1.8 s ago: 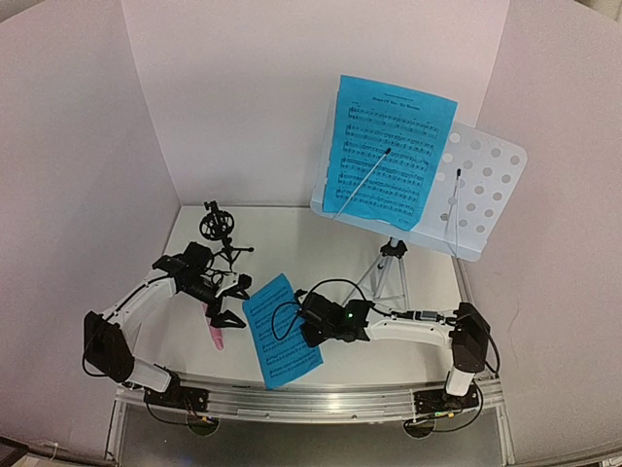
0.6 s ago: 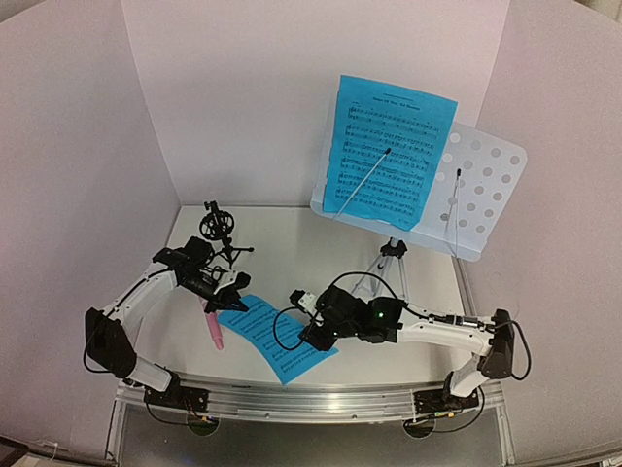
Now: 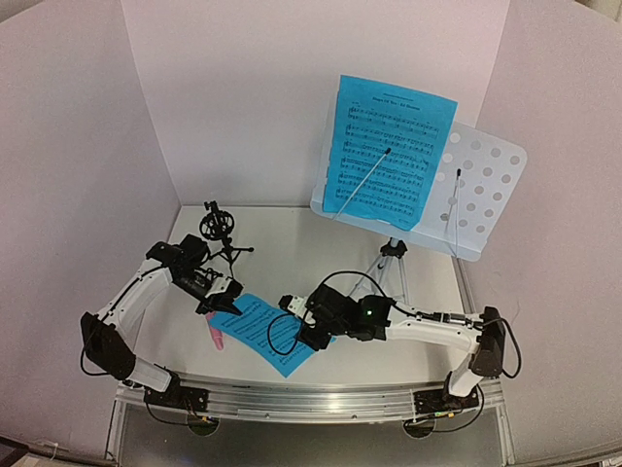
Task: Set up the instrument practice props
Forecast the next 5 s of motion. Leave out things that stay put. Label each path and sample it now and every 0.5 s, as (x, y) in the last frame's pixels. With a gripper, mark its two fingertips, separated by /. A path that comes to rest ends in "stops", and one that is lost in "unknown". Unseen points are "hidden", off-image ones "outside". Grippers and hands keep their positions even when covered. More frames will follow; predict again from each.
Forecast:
blue sheet music page: (271, 333) (274, 330) (281, 326) (275, 320) (278, 320) (278, 320) (281, 303) (322, 231) (348, 213) (358, 190) (368, 167)
left gripper: (242, 314)/(242, 312) (242, 312)/(242, 310) (245, 312)/(245, 310) (248, 306)/(248, 304) (248, 304)/(248, 302) (248, 300)/(248, 297) (250, 298)/(256, 265) (253, 242)/(248, 199) (292, 231)/(291, 193) (311, 214)/(310, 193) (330, 198)/(330, 193)
right gripper: (294, 338)/(294, 335) (295, 327)/(295, 324) (295, 324)/(295, 321) (285, 324)/(285, 321) (284, 320)/(284, 317) (282, 316)/(282, 313) (291, 299)/(291, 296) (353, 236)/(354, 234) (379, 227)/(380, 225) (401, 216)/(416, 209) (423, 205)/(452, 193)

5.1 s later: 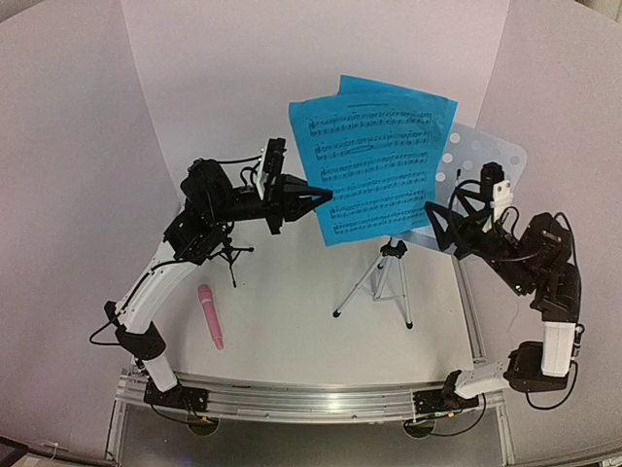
blue sheet music page: (369, 163) (389, 156) (391, 173) (381, 184) (371, 186) (372, 184) (375, 186) (378, 188) (380, 190) stops
left gripper: (332, 196)/(332, 193) (354, 179)/(354, 176) (358, 171)/(358, 168) (353, 168)/(353, 165) (346, 167)/(346, 164) (345, 166)/(345, 163) (348, 168)/(348, 166) (350, 172)/(350, 169) (353, 174)/(353, 171) stops
right gripper: (426, 203)/(457, 191) (451, 207)/(476, 205) (448, 211)/(465, 210) (451, 213)/(461, 213) (452, 212)/(457, 212) (449, 210)/(455, 210) (447, 211)/(453, 211) (446, 212)/(451, 212) (440, 216)/(455, 214) (436, 223)/(466, 218) (455, 221)/(476, 219)

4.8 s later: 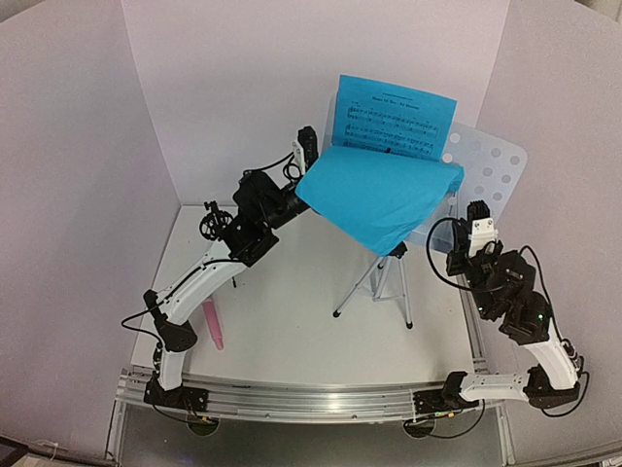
blue sheet music page: (381, 193) (381, 194) (378, 197) (374, 199) (372, 199) (372, 196) (372, 193) (377, 194) (393, 199) (410, 202) (417, 196)
left gripper: (354, 177)/(354, 174) (354, 178)/(354, 175) (352, 180)/(352, 177) (349, 180)/(349, 177) (347, 180)/(347, 177) (345, 177)/(345, 174) (345, 174)/(345, 171) (351, 176)/(351, 173) (366, 184)/(366, 181) (380, 193)/(380, 190) (386, 198)/(386, 195)
right gripper: (453, 219)/(472, 218) (459, 225)/(482, 220) (456, 219)/(476, 216) (456, 217)/(463, 216) (455, 218)/(460, 217) (454, 219)/(459, 219) (450, 220)/(455, 219) (448, 220)/(453, 220) (446, 220)/(451, 219) stops

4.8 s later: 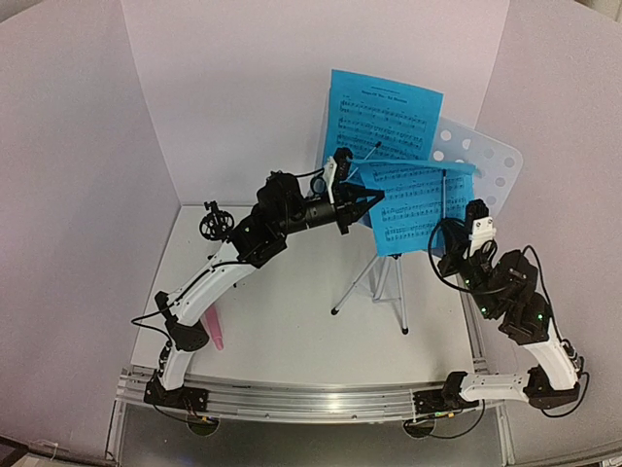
blue sheet music page: (416, 200) (419, 187) (419, 180) (421, 186) (418, 186) stops
left gripper: (385, 196)/(385, 193) (388, 203)/(388, 200) (390, 205)/(390, 203) (393, 211)/(393, 209) stops
right gripper: (443, 219)/(448, 218) (443, 219)/(448, 218) (443, 219)/(448, 218) (443, 219)/(450, 217) (444, 209)/(465, 203) (458, 176)/(489, 167) (428, 176)/(463, 168) (445, 186)/(484, 175) (442, 192)/(477, 183) (458, 193)/(486, 189) (459, 207)/(482, 203)

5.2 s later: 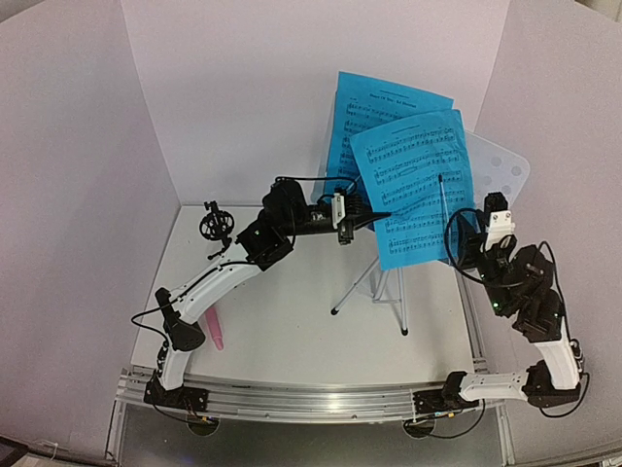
blue sheet music page: (416, 189) (415, 188) (415, 188) (416, 189) (423, 193) (433, 196) (433, 195) (431, 188) stops
left gripper: (391, 215)/(391, 213) (391, 215)/(391, 213) (391, 217)/(391, 215) (391, 216)/(391, 214) (391, 208)/(391, 205) (389, 201)/(387, 190) (388, 195)/(387, 193) (389, 185)/(388, 183) (392, 183)/(391, 181) (395, 191)/(386, 173) (390, 183)/(386, 175)
right gripper: (458, 213)/(478, 209) (467, 226)/(491, 223) (459, 241)/(478, 238) (465, 240)/(471, 239) (464, 245)/(469, 244) (466, 251)/(470, 251) (463, 252)/(467, 252) (459, 250)/(463, 249) (461, 249)/(465, 248) (464, 249)/(467, 248) (457, 248)/(467, 249)

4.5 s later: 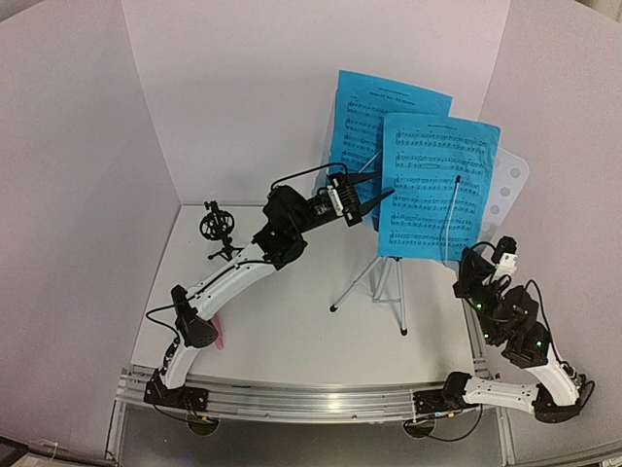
left gripper: (395, 191)/(386, 173) (390, 183)/(386, 175) (388, 179)/(387, 177) (390, 182)/(389, 180) (388, 186)/(387, 184) (389, 188)/(388, 186) (389, 191)/(388, 189) (389, 191)/(388, 189) (389, 187)/(388, 185) stops
right gripper: (464, 249)/(467, 248) (457, 248)/(467, 249) (455, 242)/(472, 244) (464, 223)/(489, 221) (466, 177)/(502, 172) (438, 152)/(485, 143) (450, 155)/(500, 148) (449, 170)/(493, 164) (461, 176)/(489, 174) (464, 180)/(484, 179) (474, 187)/(481, 186)

